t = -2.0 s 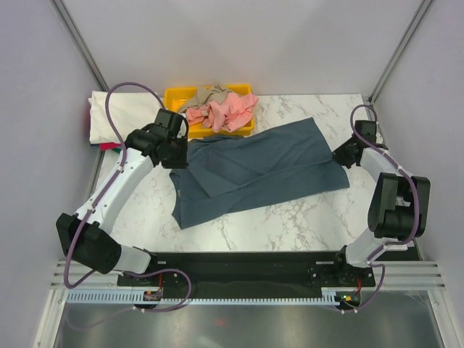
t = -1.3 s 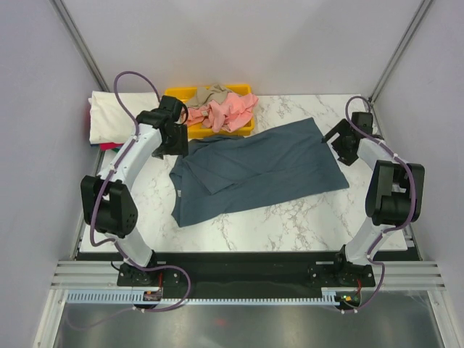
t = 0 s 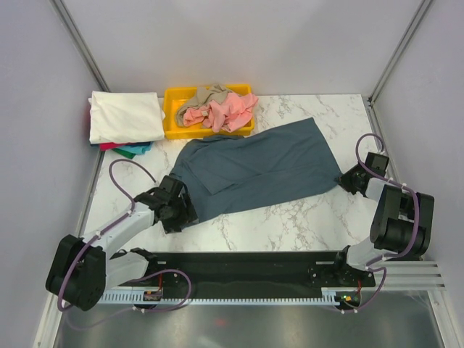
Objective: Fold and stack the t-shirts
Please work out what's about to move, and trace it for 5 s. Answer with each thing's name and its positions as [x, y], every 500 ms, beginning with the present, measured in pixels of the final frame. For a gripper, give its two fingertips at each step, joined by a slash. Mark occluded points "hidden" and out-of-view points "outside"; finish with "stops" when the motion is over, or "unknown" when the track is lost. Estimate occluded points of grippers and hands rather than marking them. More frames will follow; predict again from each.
slate blue t-shirt: [252, 170] [256, 170] [261, 175] [255, 191] [253, 199] stops
robot's left gripper: [181, 229]/[198, 222] [185, 222]/[186, 222] [176, 197]/[176, 197] [171, 217]/[171, 217] [157, 213]/[170, 208] [191, 162]/[201, 160] [200, 139]/[211, 137] [210, 140]/[212, 139] [213, 140]/[213, 140] stops
robot's right gripper: [336, 179]/[338, 181] [336, 181]/[337, 181] [351, 192]/[351, 193] [348, 211]/[348, 212] [340, 197]/[353, 219] [319, 163]/[334, 180] [314, 165]/[329, 179] [311, 166]/[326, 180] [315, 155]/[332, 169] [324, 148]/[339, 158] [329, 151]/[336, 155]

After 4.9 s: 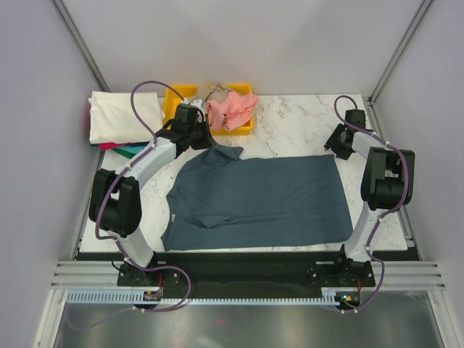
slate blue t-shirt: [254, 202] [254, 202] [255, 200] [257, 204] [262, 211] [261, 213] [260, 215] [260, 214] [261, 209] [261, 205] [260, 201]
robot's left gripper: [215, 143]/[215, 143] [215, 143]/[215, 143] [212, 143]/[212, 143] [198, 160]/[198, 160] [190, 180]/[190, 180] [186, 192]/[186, 192] [179, 210]/[187, 209] [192, 216]/[199, 214] [214, 198]/[222, 198] [287, 149]/[300, 151] [216, 120]/[233, 121]
robot's right gripper: [327, 149]/[338, 156] [332, 154]/[332, 154] [336, 147]/[336, 147] [340, 158]/[340, 158] [349, 163]/[349, 163] [347, 182]/[348, 182] [344, 168]/[358, 184] [295, 174]/[311, 182] [274, 209]/[289, 215] [229, 217]/[249, 217] [268, 173]/[291, 178]

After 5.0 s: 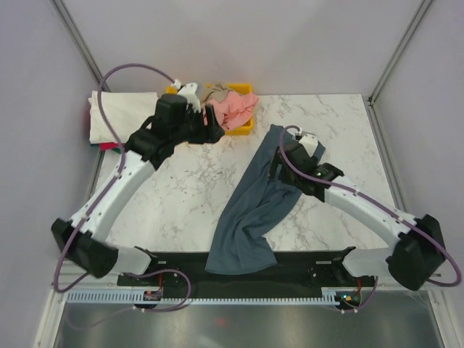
slate blue t-shirt: [260, 201] [262, 195] [272, 164] [274, 159] [274, 159] [274, 159] [274, 159] [274, 161] [275, 169] [275, 173] [276, 166]
robot's left gripper: [208, 131]/[225, 132] [184, 190]/[200, 192] [185, 192]/[201, 194] [198, 191]/[213, 193] [217, 209]/[229, 208] [221, 214]/[232, 213] [224, 209]/[236, 208] [237, 210]/[242, 210] [245, 216]/[245, 216] [242, 240]/[242, 240] [238, 195]/[238, 195]
robot's right gripper: [271, 171]/[294, 177] [271, 160]/[291, 164] [269, 118]/[288, 122] [276, 107]/[298, 110] [295, 209]/[314, 217] [286, 218]/[298, 224] [292, 222]/[298, 225] [296, 225]/[296, 225] [300, 225]/[300, 225] [309, 223]/[309, 223] [312, 199]/[312, 199]

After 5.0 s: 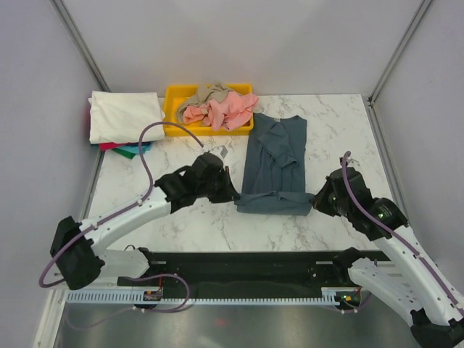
slate blue t-shirt: [276, 166] [277, 164] [277, 163] [276, 162] [276, 162] [276, 162] [276, 162] [276, 162] [274, 167] [272, 178] [264, 201]
robot's left gripper: [239, 198]/[239, 198] [247, 170]/[247, 170] [247, 160]/[247, 160] [245, 145]/[251, 143] [232, 153]/[242, 150] [227, 194]/[236, 192] [233, 196]/[241, 195] [236, 200]/[244, 198] [244, 200]/[244, 200] [244, 208]/[244, 208] [237, 242]/[237, 242]
robot's right gripper: [312, 201]/[312, 201] [313, 175]/[313, 175] [308, 165]/[308, 165] [301, 146]/[317, 153] [302, 159]/[318, 167] [297, 204]/[307, 211] [295, 203]/[302, 207] [296, 203]/[300, 206] [298, 205]/[298, 205] [304, 210]/[304, 210] [307, 229]/[307, 229]

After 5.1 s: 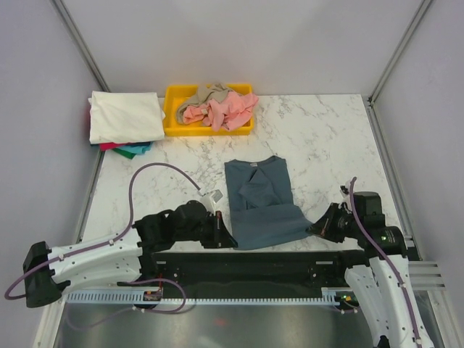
slate blue t-shirt: [263, 204] [262, 191] [262, 189] [262, 183] [258, 179] [256, 177] [256, 176] [257, 174] [257, 175] [256, 173] [251, 171]
robot's left gripper: [237, 243]/[237, 243] [231, 213]/[231, 213] [230, 190]/[230, 190] [227, 166]/[227, 166] [223, 163]/[223, 162] [213, 149]/[224, 144] [198, 165]/[211, 161] [195, 181]/[210, 177] [209, 172]/[222, 167] [224, 162]/[230, 159] [226, 157]/[226, 157]
robot's right gripper: [308, 230]/[308, 230] [307, 204]/[307, 204] [301, 182]/[301, 182] [292, 159]/[292, 159] [281, 152]/[285, 155] [278, 134]/[291, 141] [244, 156]/[251, 158] [248, 156]/[253, 162] [246, 153]/[252, 153] [245, 209]/[252, 206] [242, 236]/[249, 230]

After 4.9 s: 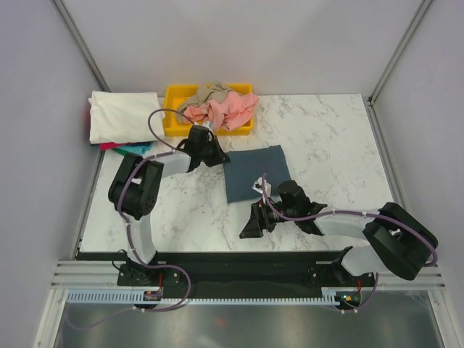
slate blue t-shirt: [257, 173] [211, 157] [161, 141] [155, 117] [147, 105] [141, 107] [136, 107] [132, 110] [131, 114] [131, 114] [125, 113]
robot's left gripper: [228, 159]/[228, 159] [194, 133]/[194, 133] [156, 115]/[156, 115] [137, 89]/[137, 89] [130, 80]/[130, 80] [121, 81]/[121, 81] [112, 81]/[112, 81] [101, 91]/[101, 91] [81, 98]/[101, 88] [104, 86]/[125, 77] [96, 124]/[112, 113]

